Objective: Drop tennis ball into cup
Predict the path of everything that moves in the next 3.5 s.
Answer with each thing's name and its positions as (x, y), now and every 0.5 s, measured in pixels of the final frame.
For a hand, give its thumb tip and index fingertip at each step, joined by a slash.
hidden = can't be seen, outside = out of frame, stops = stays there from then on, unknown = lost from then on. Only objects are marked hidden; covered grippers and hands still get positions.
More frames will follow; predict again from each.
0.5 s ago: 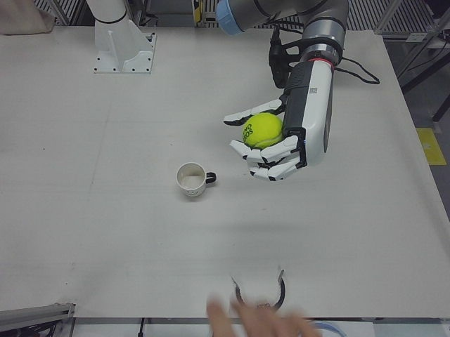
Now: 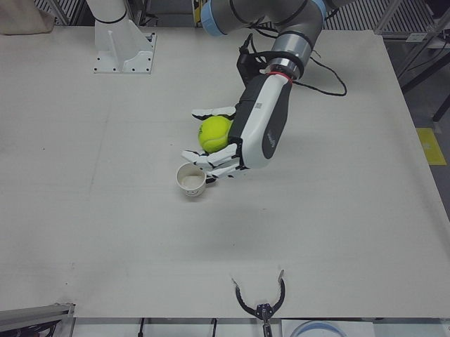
yellow tennis ball: (217, 134) (192, 144) (169, 153) (178, 163) (187, 173) (194, 180) stops
white five-fingered robot hand: (193, 113)/(183, 154) (170, 117)/(161, 165) (149, 121)/(142, 176) (151, 122)/(146, 183) (153, 123)/(150, 190) (161, 126)/(162, 199) (187, 137)/(205, 221) (207, 145)/(236, 236)

